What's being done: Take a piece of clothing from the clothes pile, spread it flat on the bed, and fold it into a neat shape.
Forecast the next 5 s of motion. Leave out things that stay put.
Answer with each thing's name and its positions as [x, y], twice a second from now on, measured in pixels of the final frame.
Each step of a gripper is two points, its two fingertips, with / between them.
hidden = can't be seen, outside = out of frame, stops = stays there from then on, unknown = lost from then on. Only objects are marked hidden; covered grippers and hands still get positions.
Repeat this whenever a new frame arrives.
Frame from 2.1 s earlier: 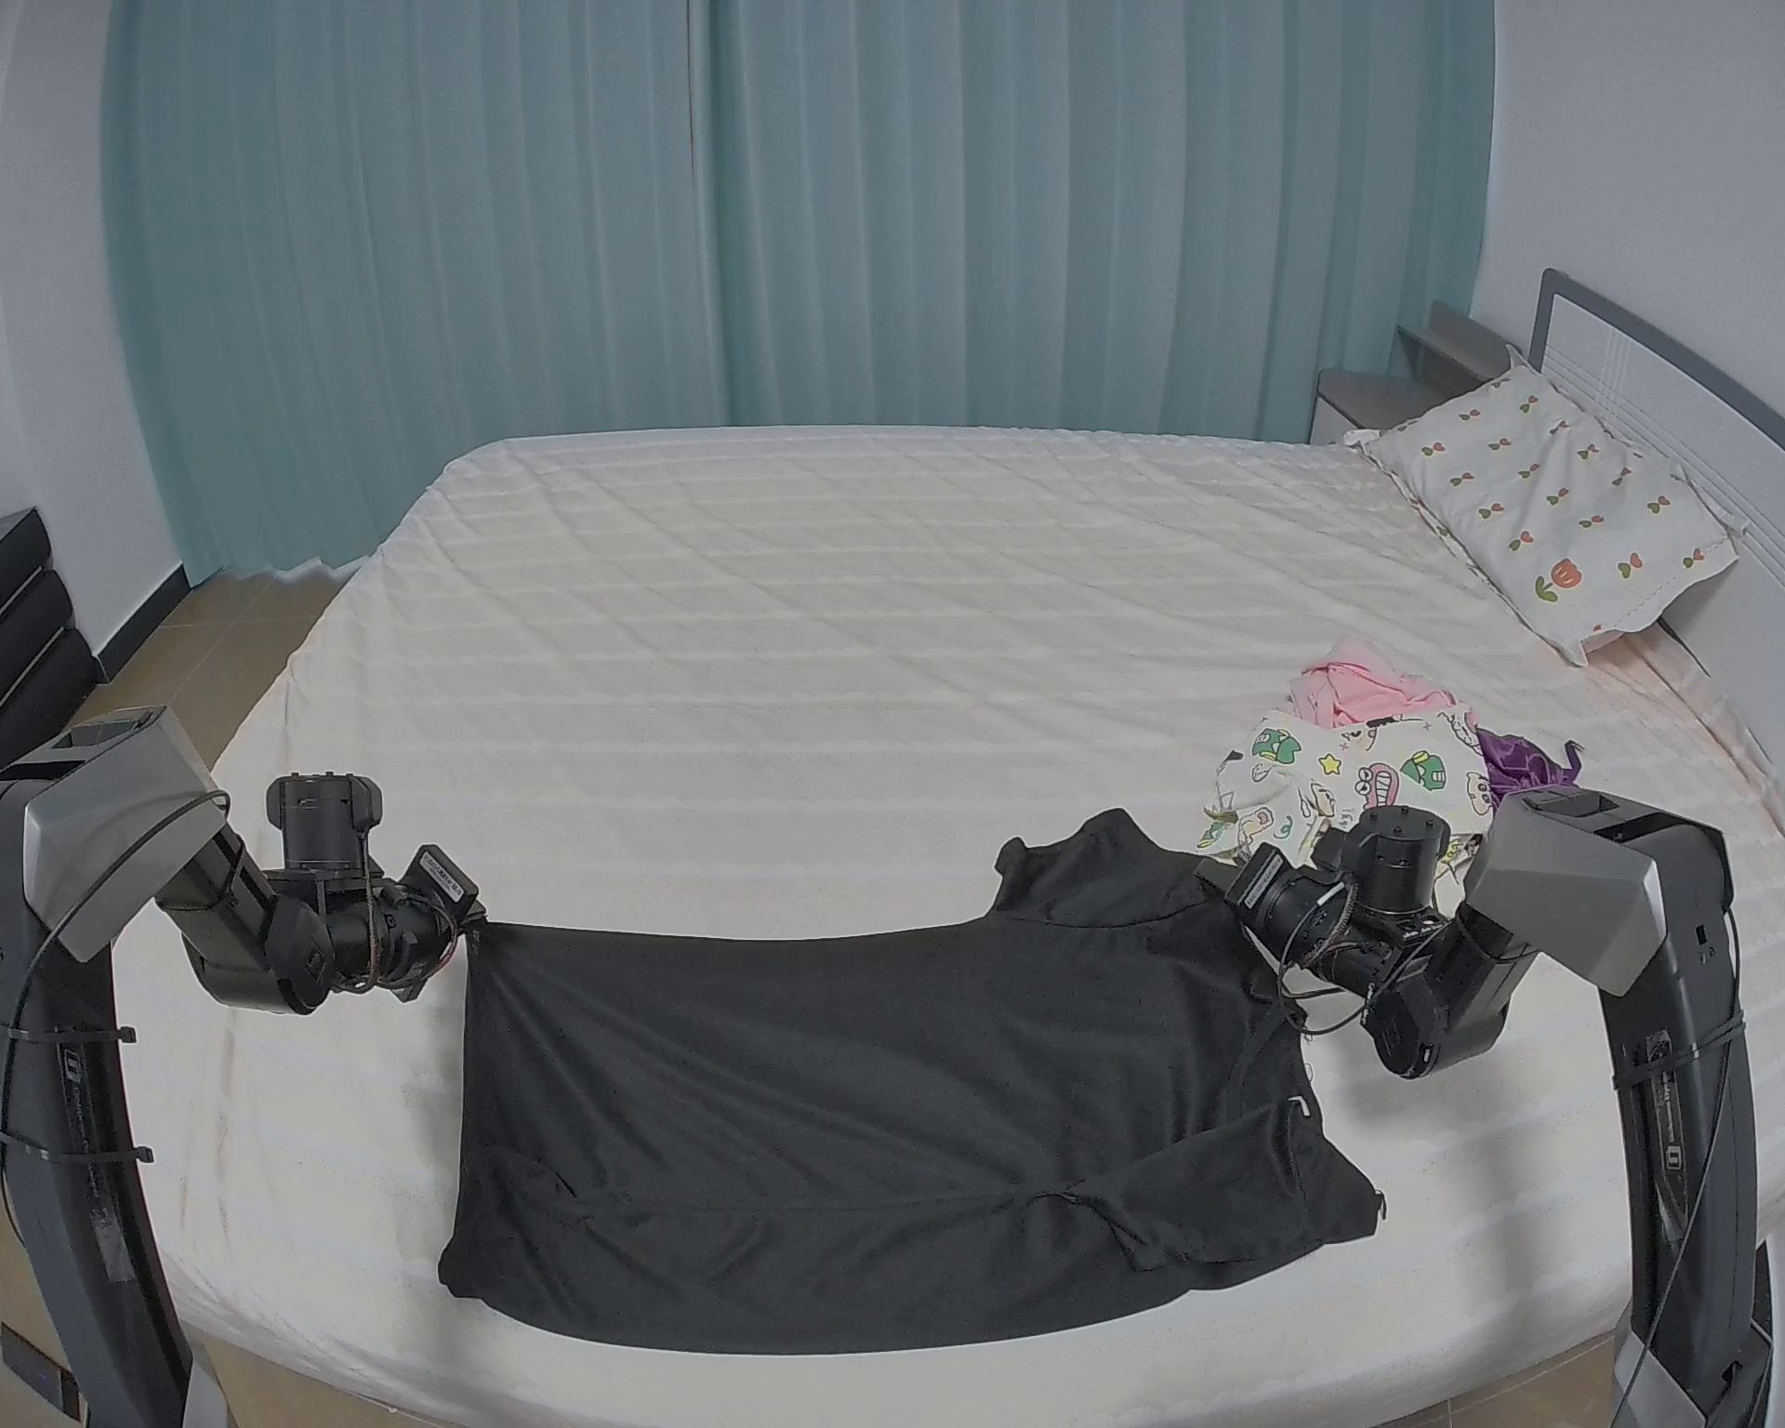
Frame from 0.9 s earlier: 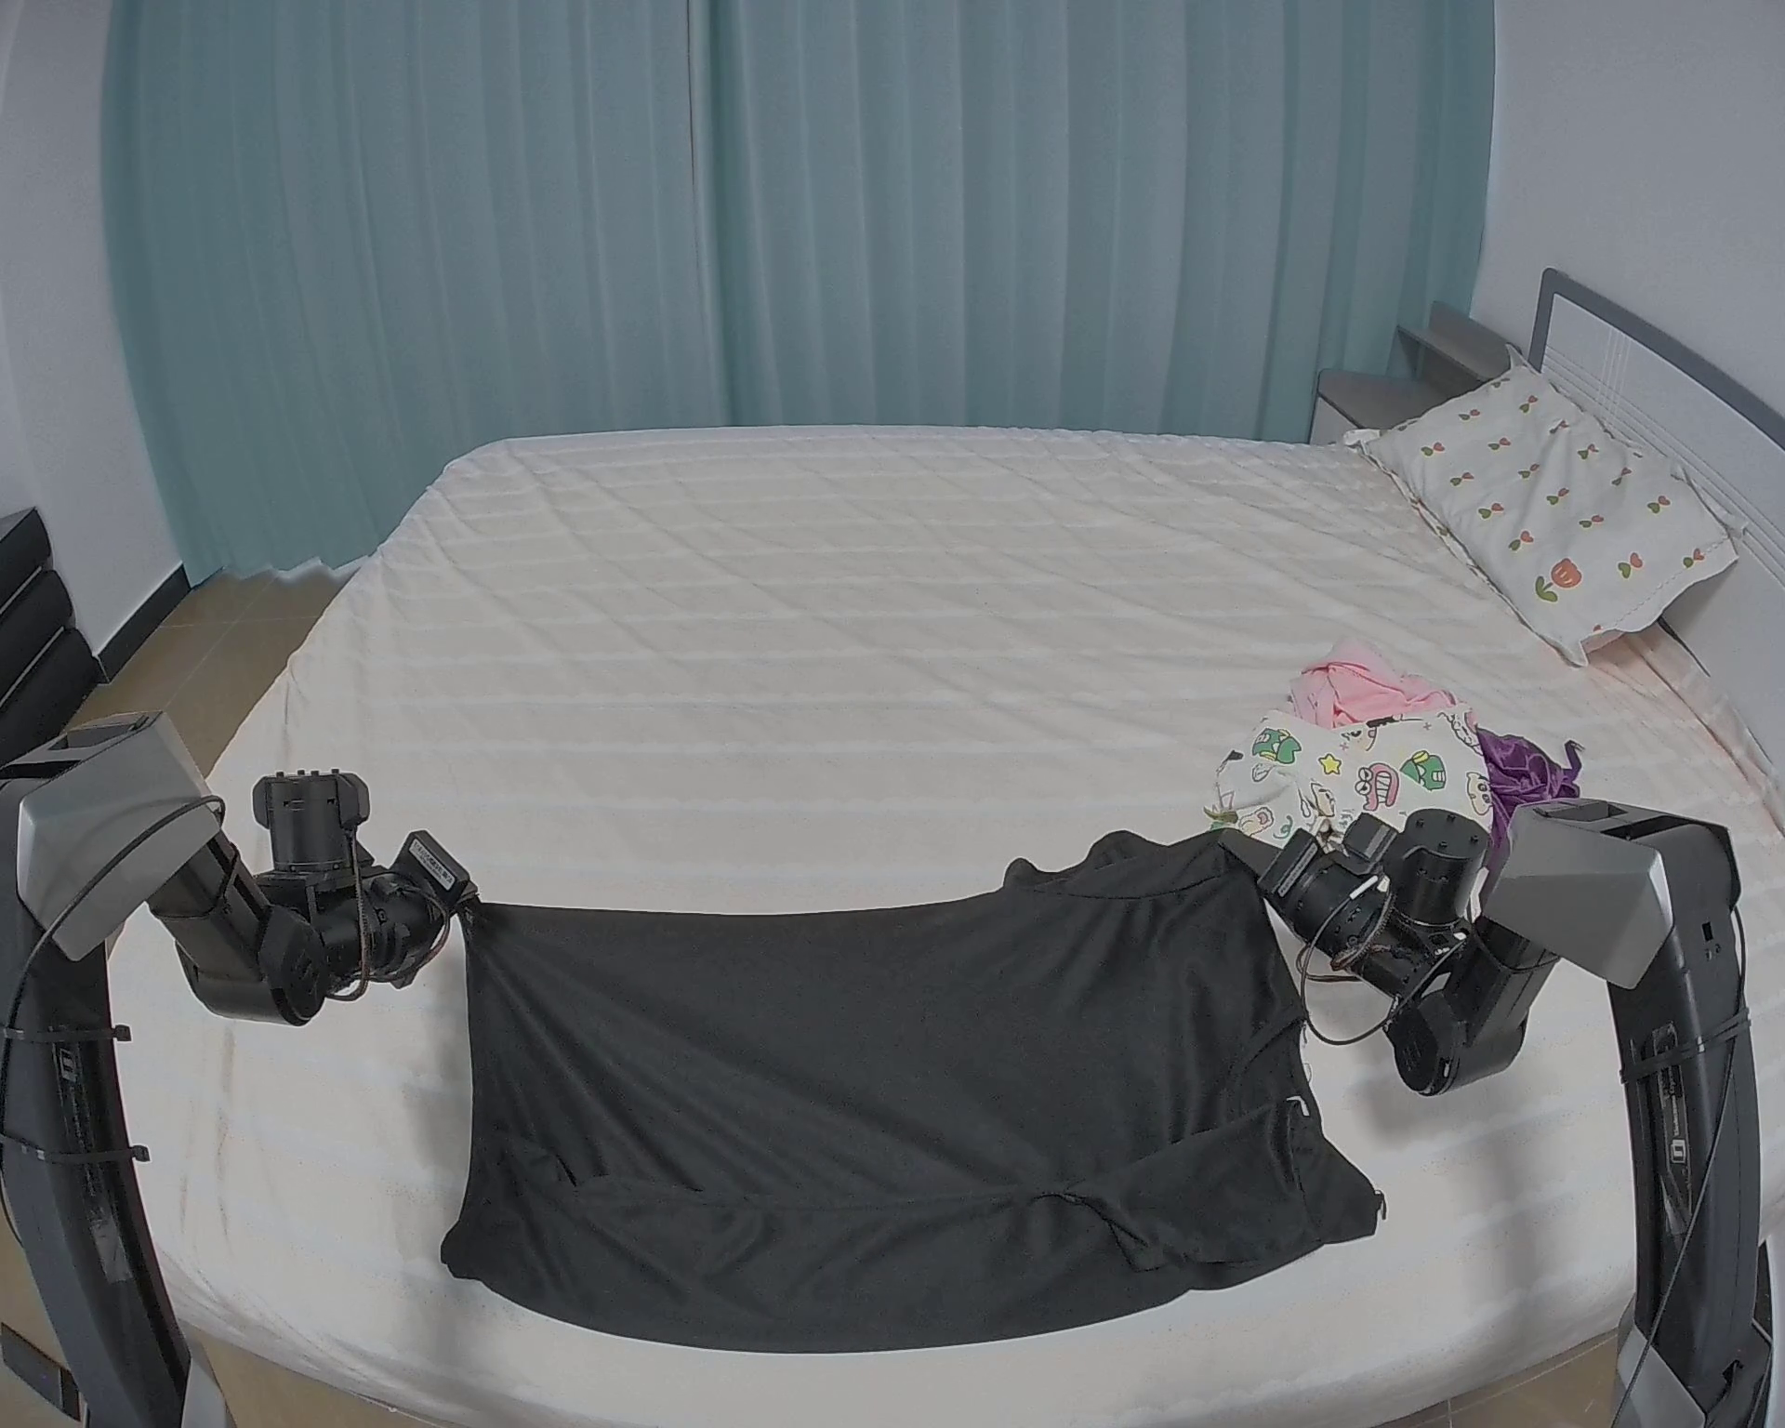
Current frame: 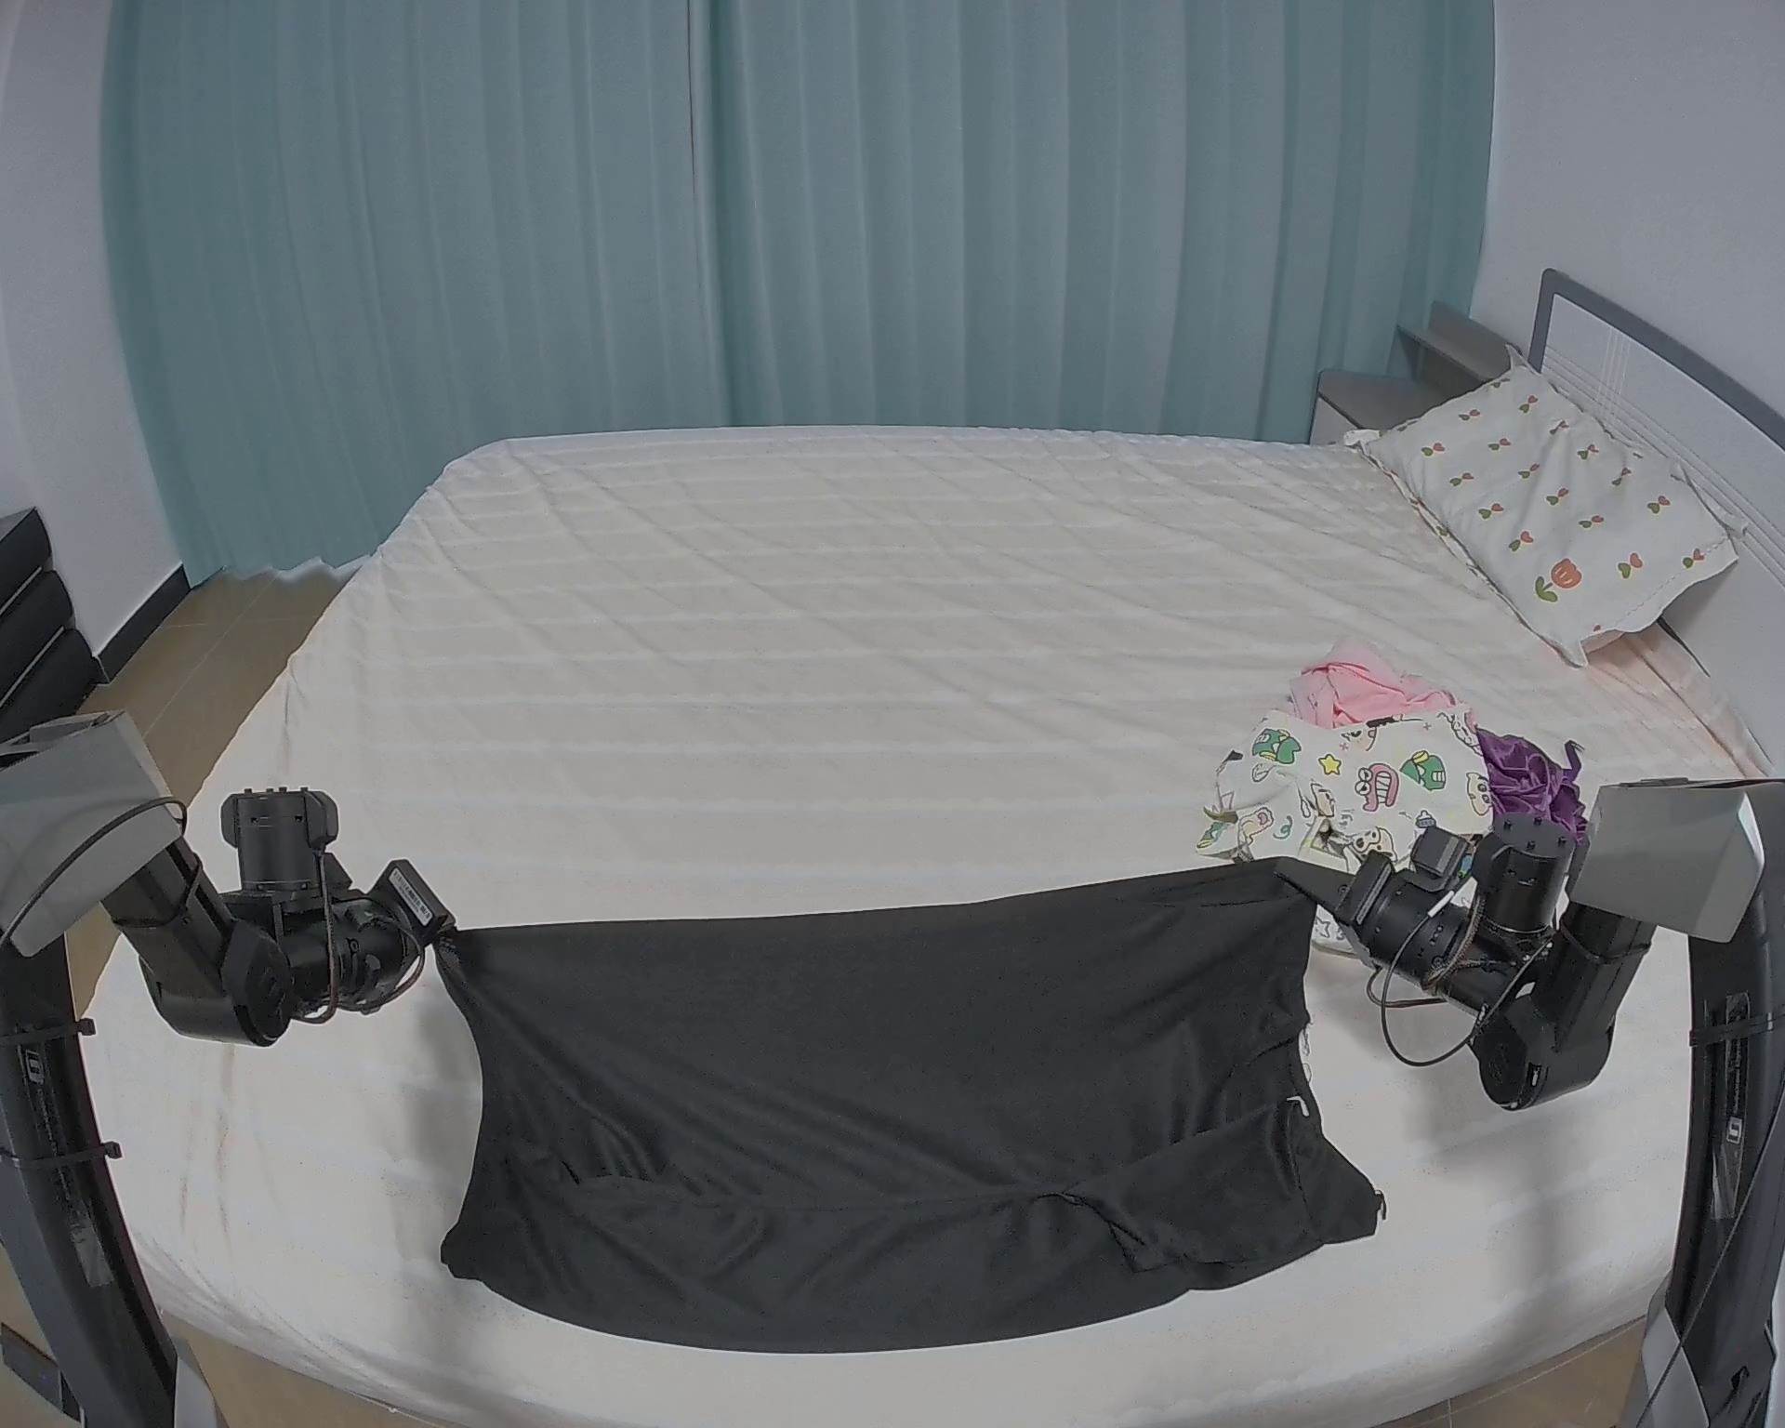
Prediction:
black garment: [898, 1104] [898, 1141] [904, 1166] stops
robot's left gripper: [443, 923]/[447, 918] [449, 985]/[453, 980] [448, 1049]/[453, 1044] [449, 1117]/[455, 1114] [397, 1169]/[493, 1141] [401, 1152]/[462, 1067] [409, 1118]/[456, 1025] [414, 1150]/[461, 1059] stops
robot's right gripper: [1290, 862]/[1292, 865] [1297, 920]/[1300, 922] [1295, 997]/[1299, 997] [1290, 1068]/[1295, 1067] [1261, 1087]/[1332, 1060] [1248, 986]/[1322, 998] [1190, 982]/[1277, 1008] [1211, 1011]/[1301, 1043] [1164, 1012]/[1252, 1041] [1172, 998]/[1258, 1019] [1230, 1038]/[1235, 1039]

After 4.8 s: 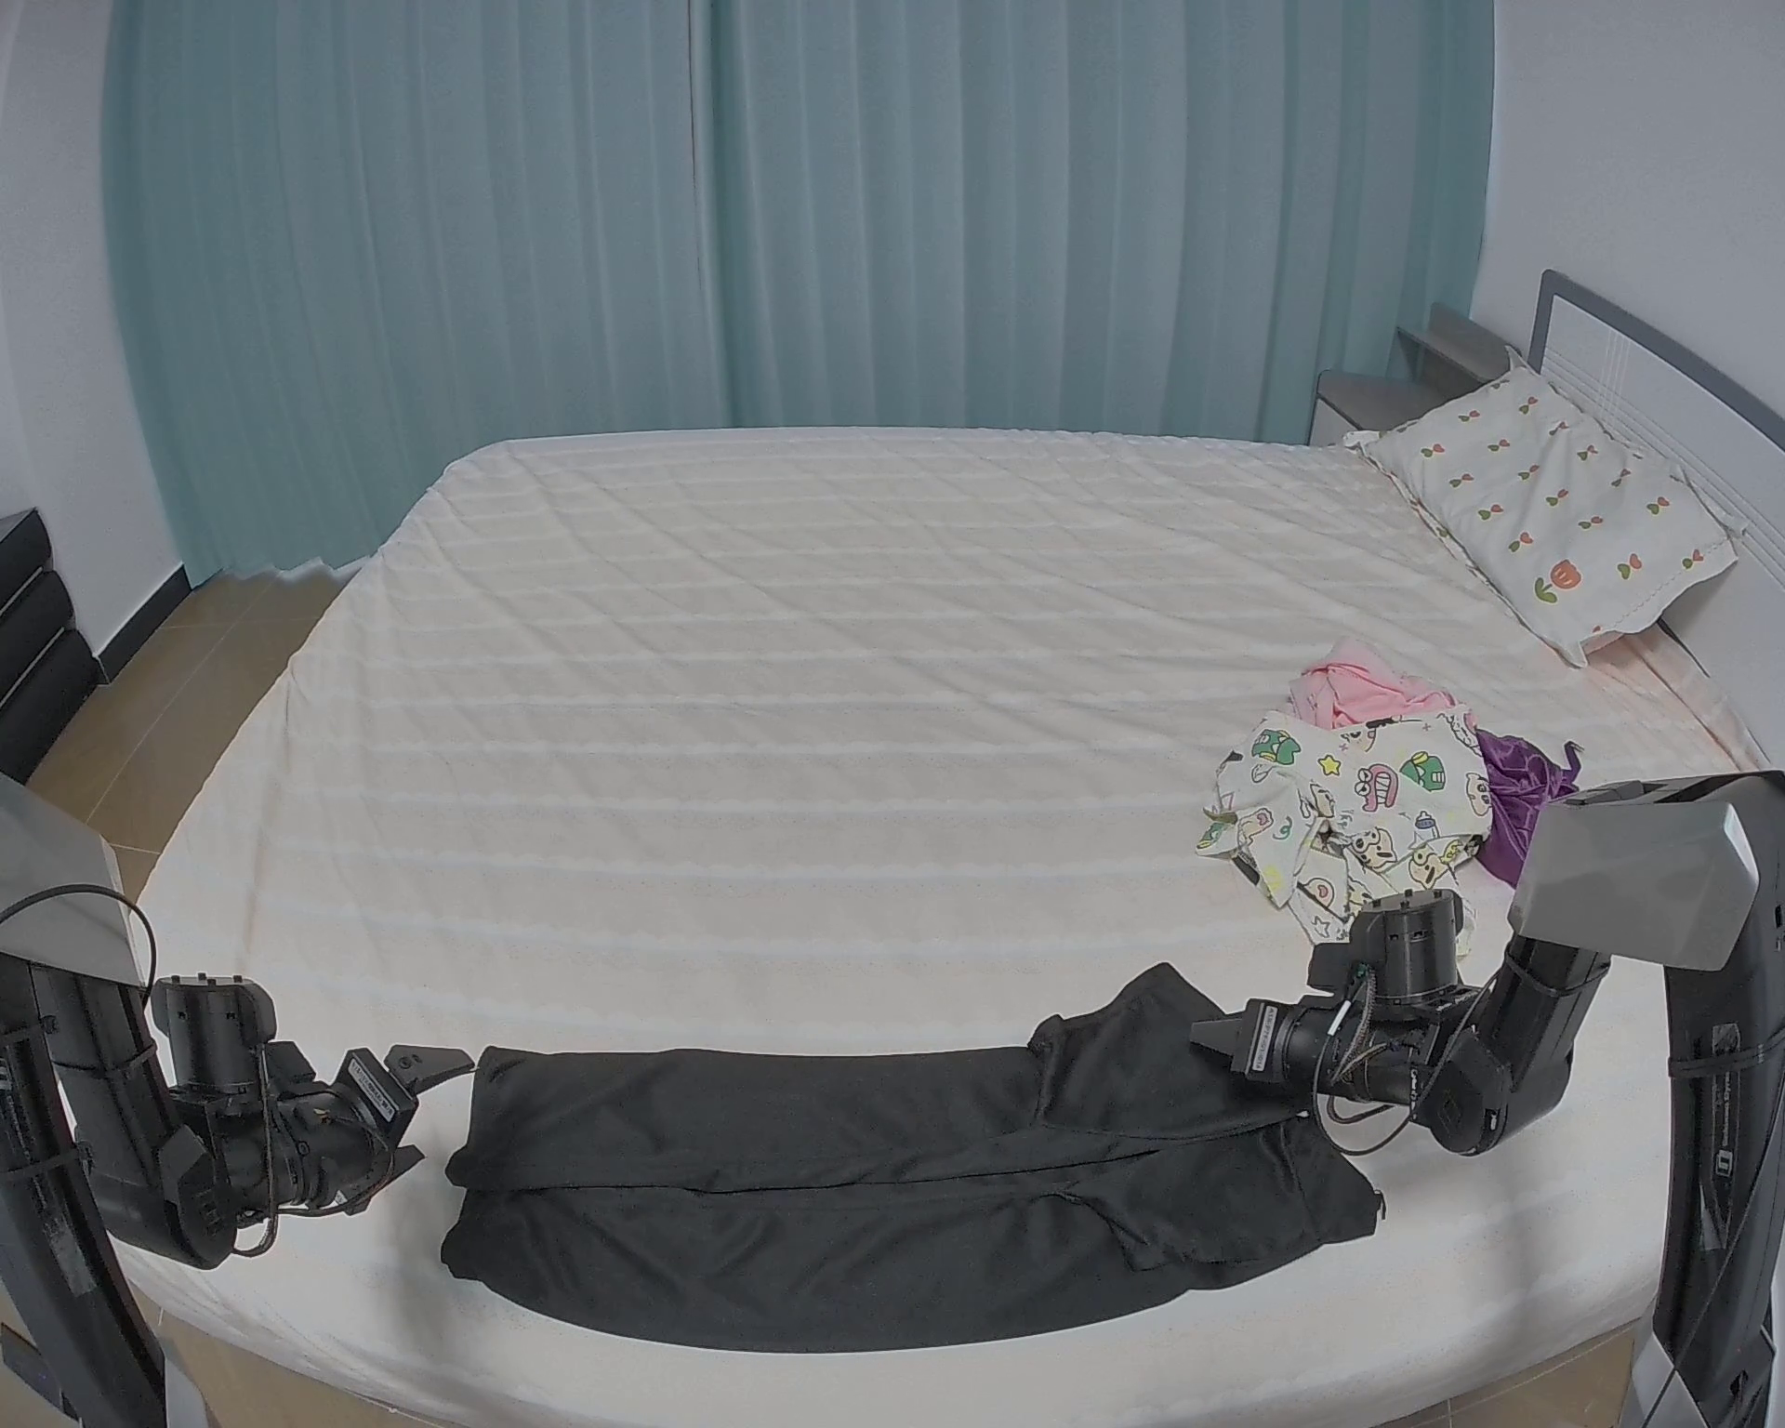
robot's left gripper: [417, 1151]/[466, 1062] [418, 1153]/[468, 1064] [414, 1127]/[470, 1042] [449, 1092]/[521, 1019] [466, 1073]/[544, 1011] [501, 1059]/[506, 1055] [499, 1046]/[503, 1043] [488, 1043]/[492, 1039] [477, 1037]/[482, 1033] [473, 1023]/[477, 1019] [478, 1013]/[482, 1009]
robot's right gripper: [1199, 1025]/[1234, 1032] [1254, 1063]/[1259, 1064] [1263, 1102]/[1284, 1101] [1247, 1057]/[1333, 1059] [1272, 1000]/[1350, 1022] [1259, 977]/[1331, 1008] [1236, 976]/[1307, 1012] [1266, 993]/[1270, 995] [1286, 948]/[1290, 951] [1296, 929]/[1299, 931] [1293, 921]/[1297, 924]

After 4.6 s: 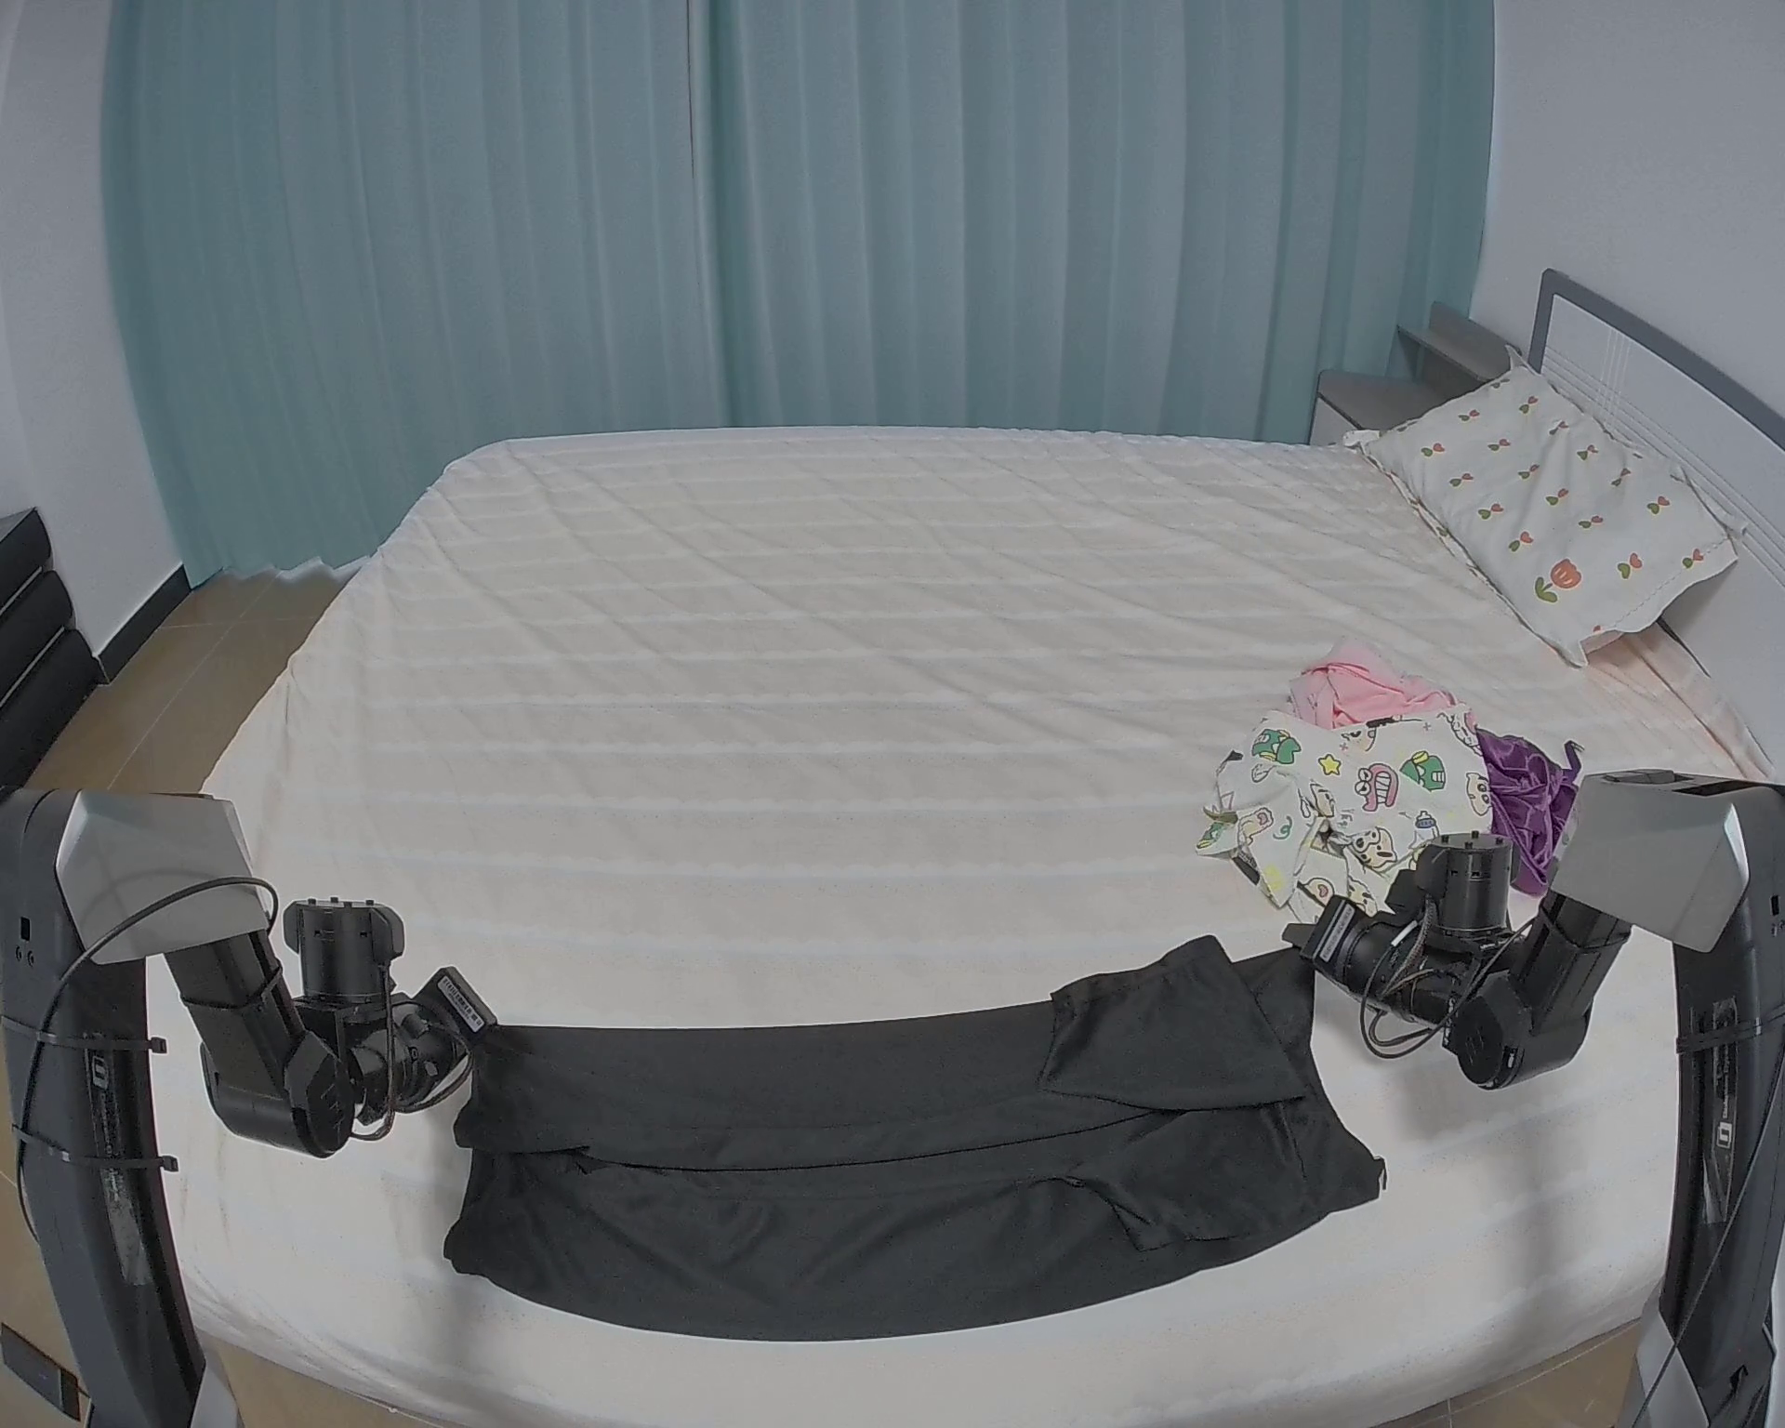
black garment: [909, 1152] [909, 1148] [909, 1144] [906, 1104] [904, 1067] stops
robot's left gripper: [473, 1022]/[477, 1018] [479, 1014]/[483, 1010] [443, 1055]/[515, 984] [431, 1095]/[507, 1022] [453, 1131]/[536, 1068] [487, 1133]/[543, 1101] [464, 1161]/[470, 1158] [455, 1190]/[468, 1186] [406, 1180]/[503, 1142] [452, 1156]/[539, 1122] [474, 1158]/[480, 1156]
robot's right gripper: [1294, 928]/[1298, 931] [1291, 923]/[1296, 927] [1271, 902]/[1334, 960] [1288, 922]/[1347, 987] [1279, 927]/[1340, 991] stops

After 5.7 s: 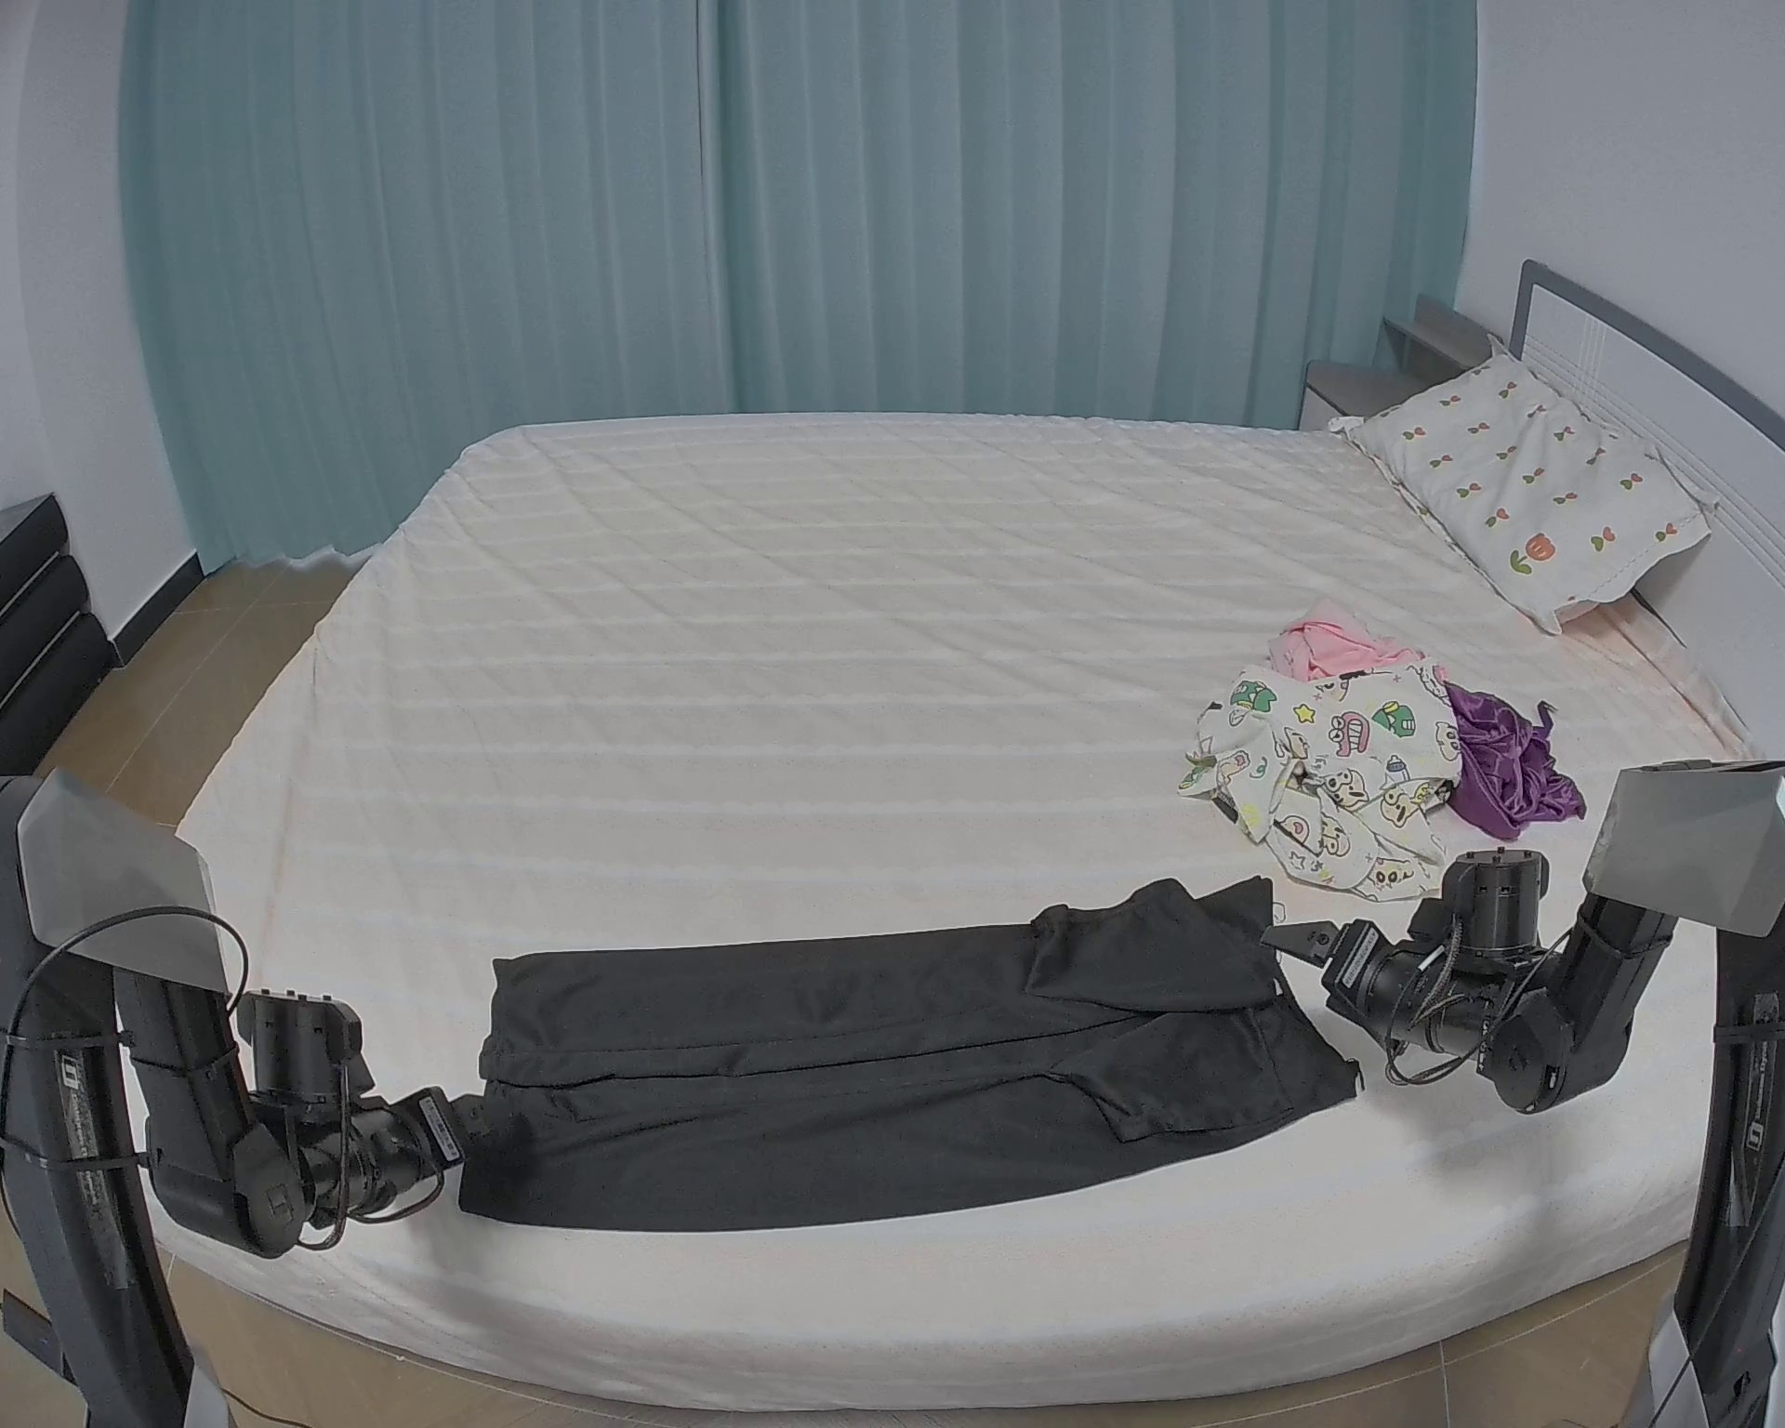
black garment: [892, 1063] [892, 1063] [892, 1063] [892, 1061] [892, 1058] [892, 1059] [892, 1060] [895, 1091] [897, 1131] [898, 1146] [896, 1148]
robot's left gripper: [412, 1154]/[501, 1111] [420, 1029]/[499, 964] [468, 996]/[543, 932] [505, 961]/[509, 957] [498, 932]/[502, 928] [486, 949]/[514, 921] [454, 980]/[523, 907] [444, 977]/[510, 899] [444, 993]/[511, 915] stops
robot's right gripper: [1269, 935]/[1330, 997] [1268, 937]/[1329, 999] [1263, 942]/[1325, 1004] [1262, 944]/[1324, 1006] [1262, 946]/[1324, 1007] [1259, 946]/[1321, 1007] [1260, 912]/[1322, 974] [1223, 918]/[1291, 977] [1158, 924]/[1240, 974] [1159, 963]/[1229, 992] [1221, 1003]/[1225, 1004]

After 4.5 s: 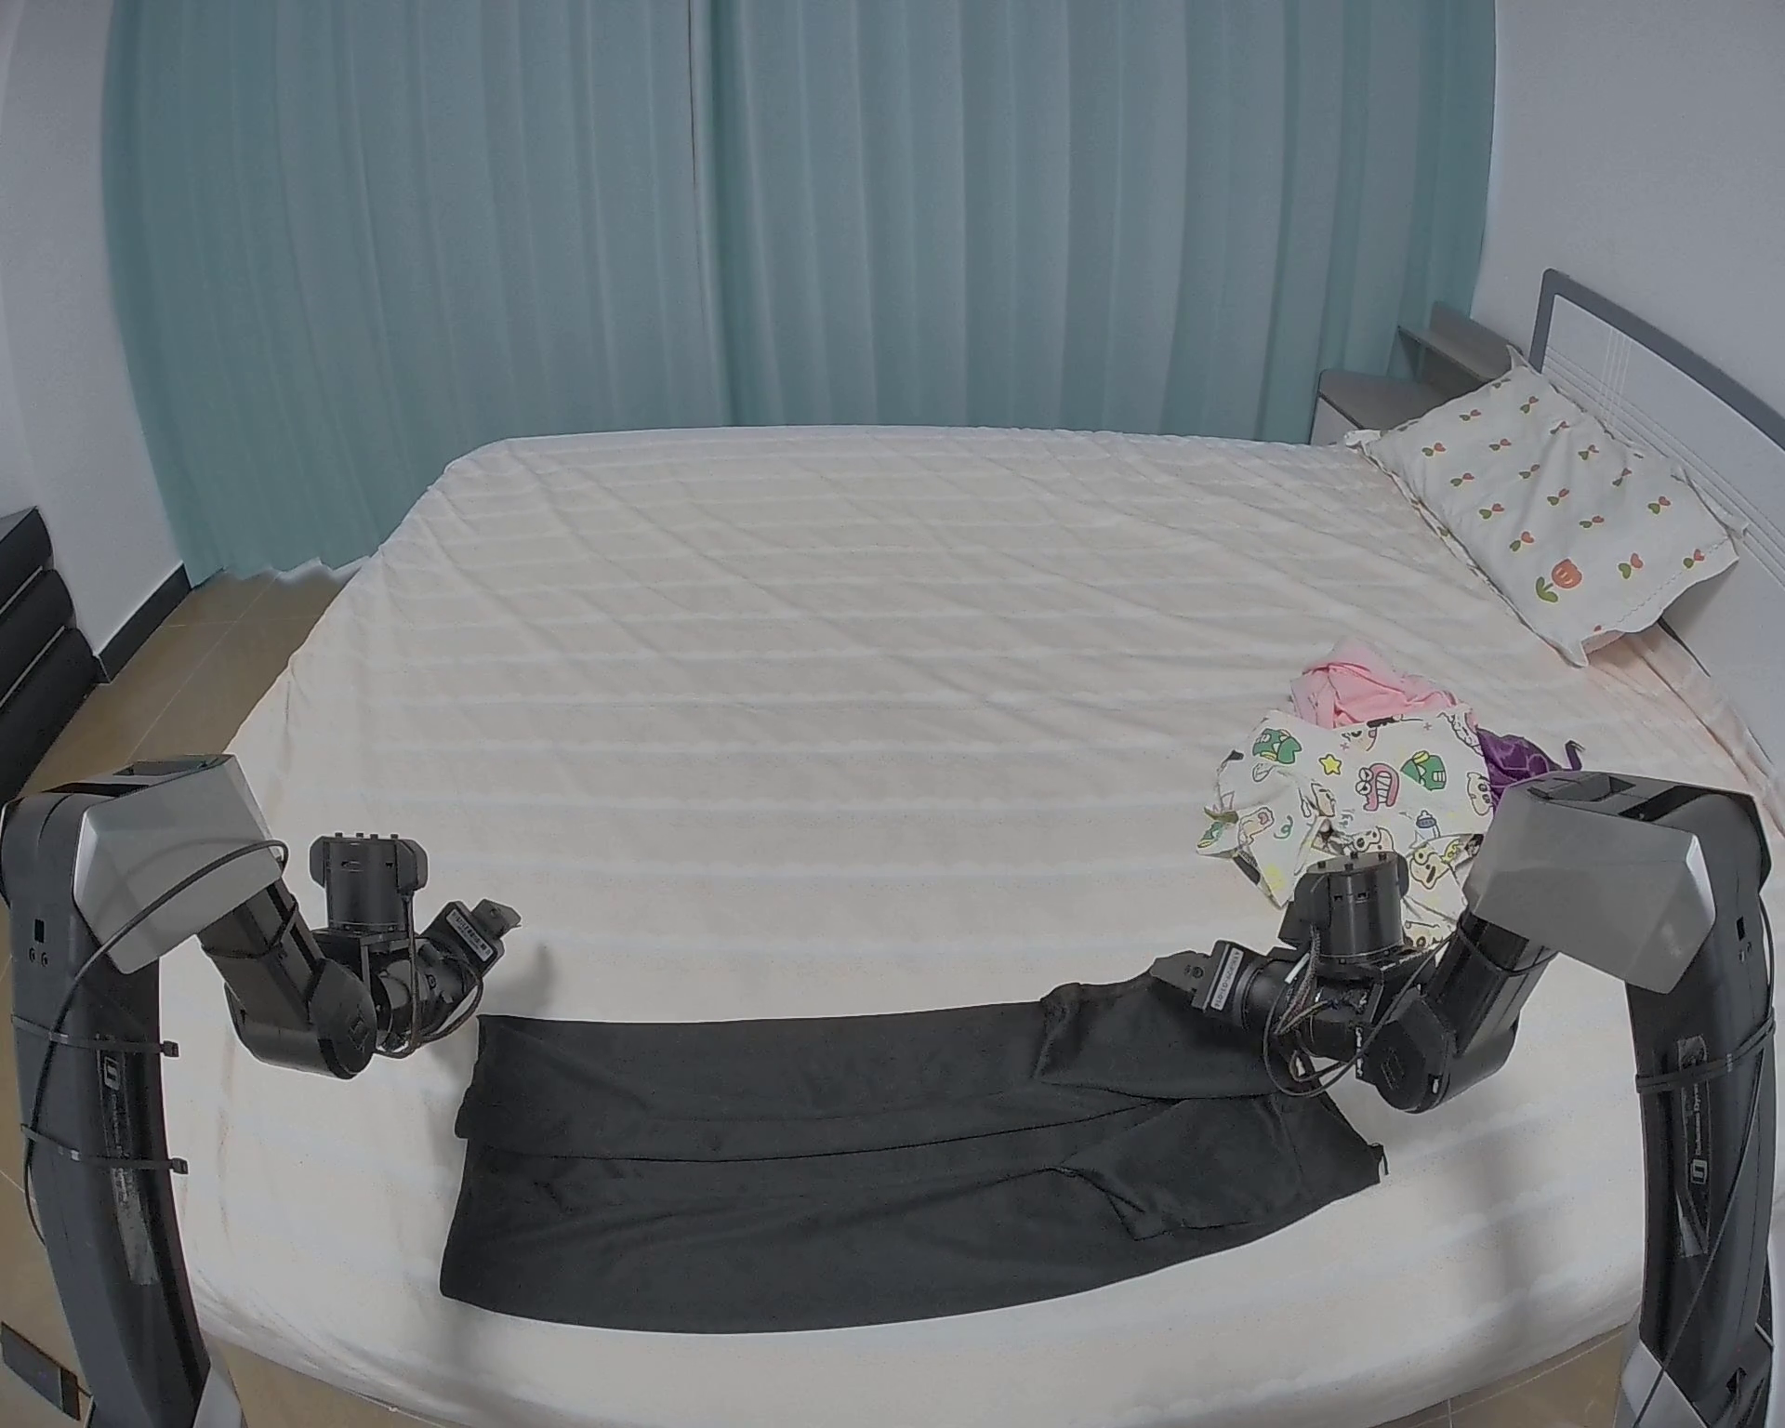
robot's right gripper: [1159, 963]/[1229, 992] [1221, 1003]/[1225, 1004] [1224, 1014]/[1245, 1022] [1139, 930]/[1232, 963] [1019, 986]/[1133, 980] [1050, 985]/[1065, 982] [1020, 976]/[1048, 973] [1010, 925]/[1123, 936] [1106, 958]/[1199, 1003] [1101, 970]/[1196, 1015] [1091, 1011]/[1194, 1047]

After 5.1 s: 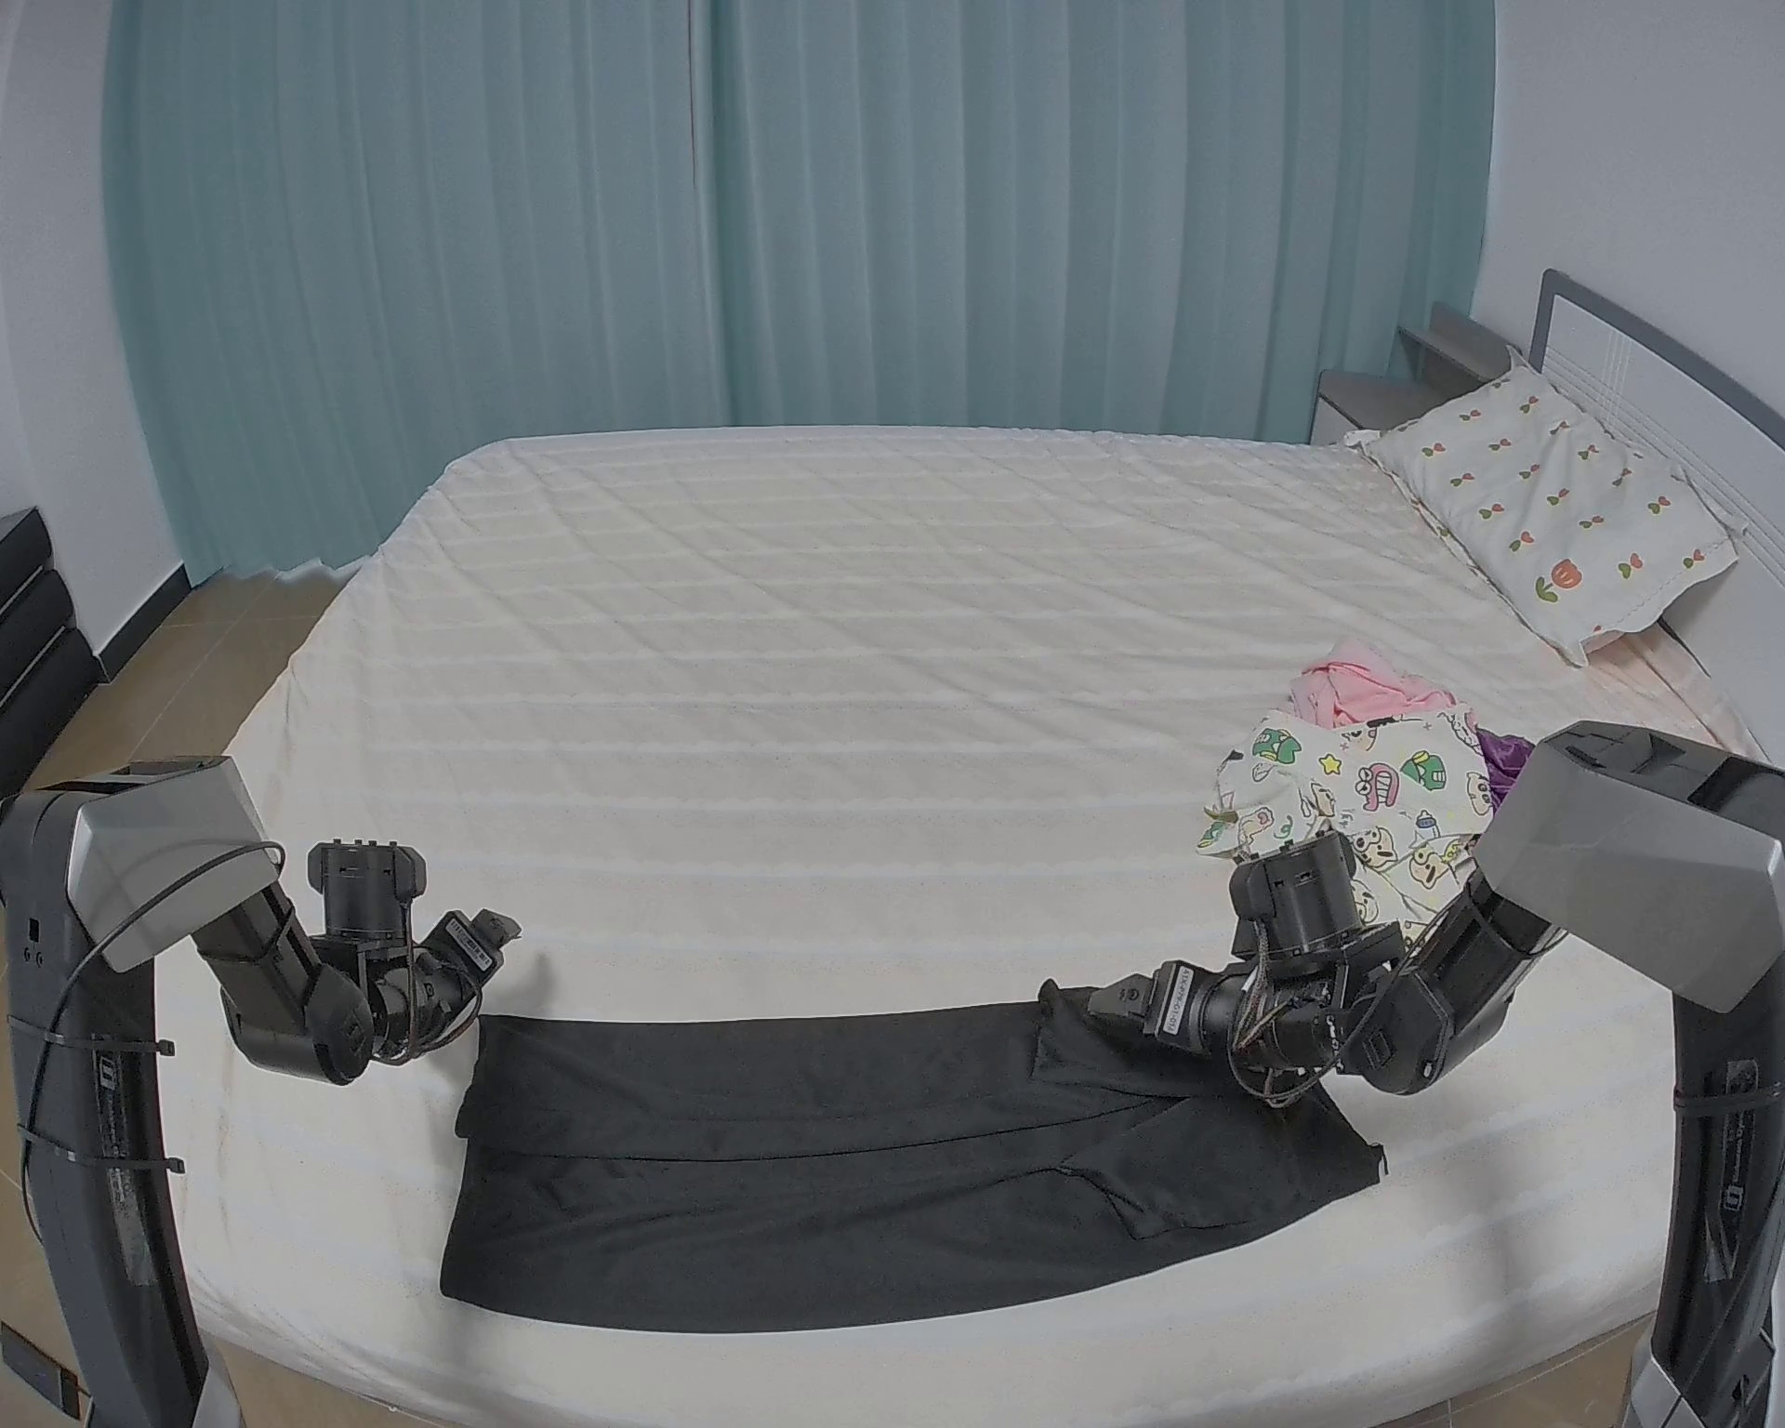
black garment: [895, 1149] [895, 1146] [895, 1146] [895, 1146] [895, 1146] [895, 1146] [895, 1118] [895, 1084] stops
robot's right gripper: [1099, 1000]/[1202, 1035] [1129, 959]/[1225, 1003] [1164, 950]/[1253, 1001] [1177, 989]/[1263, 1017] [1253, 1042]/[1258, 1043] [1227, 1026]/[1305, 1051] [1235, 1054]/[1317, 1106] [1214, 1055]/[1299, 1101] [1236, 1087]/[1274, 1103] [1286, 1109]/[1291, 1111] [1247, 1087]/[1334, 1123]

